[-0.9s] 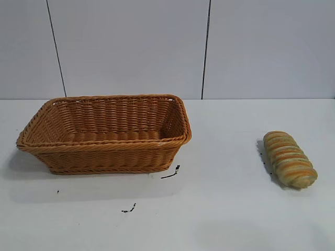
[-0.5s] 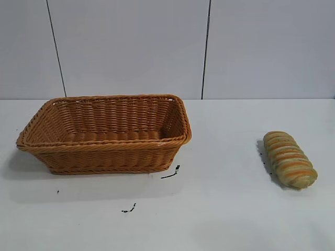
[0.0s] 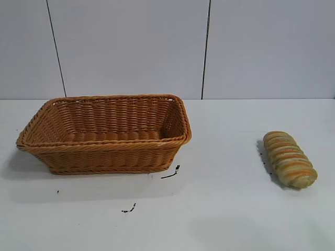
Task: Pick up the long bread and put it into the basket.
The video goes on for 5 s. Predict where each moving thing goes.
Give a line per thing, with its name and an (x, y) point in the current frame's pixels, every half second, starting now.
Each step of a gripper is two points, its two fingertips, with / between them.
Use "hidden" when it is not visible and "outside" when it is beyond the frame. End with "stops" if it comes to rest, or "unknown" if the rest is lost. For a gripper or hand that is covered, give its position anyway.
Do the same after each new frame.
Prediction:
long striped bread: (289, 159) (289, 159) (289, 159) (289, 159) (289, 159) (292, 152) (295, 142) (274, 125) (222, 99) (169, 72) (114, 74)
black robot gripper: outside outside outside (294, 129)/(328, 128) (269, 149)/(313, 147) (269, 150)/(308, 146) (279, 142)/(308, 135) (263, 127)/(284, 118) (212, 102)/(230, 93) (161, 77)/(175, 68) (106, 82)/(117, 75)

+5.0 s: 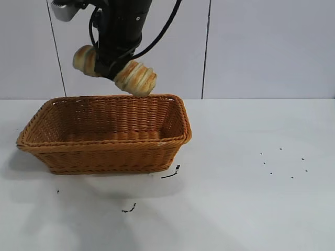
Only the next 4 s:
long striped bread: (115, 71) (105, 110) (98, 122) (97, 124) stops
black robot gripper: (107, 79)/(117, 72) (101, 122)/(108, 113) (95, 134)/(102, 126) (90, 118)/(101, 110) (128, 78)/(160, 71) (196, 61)/(235, 58) (268, 54)/(309, 55) (295, 31)/(334, 32) outside

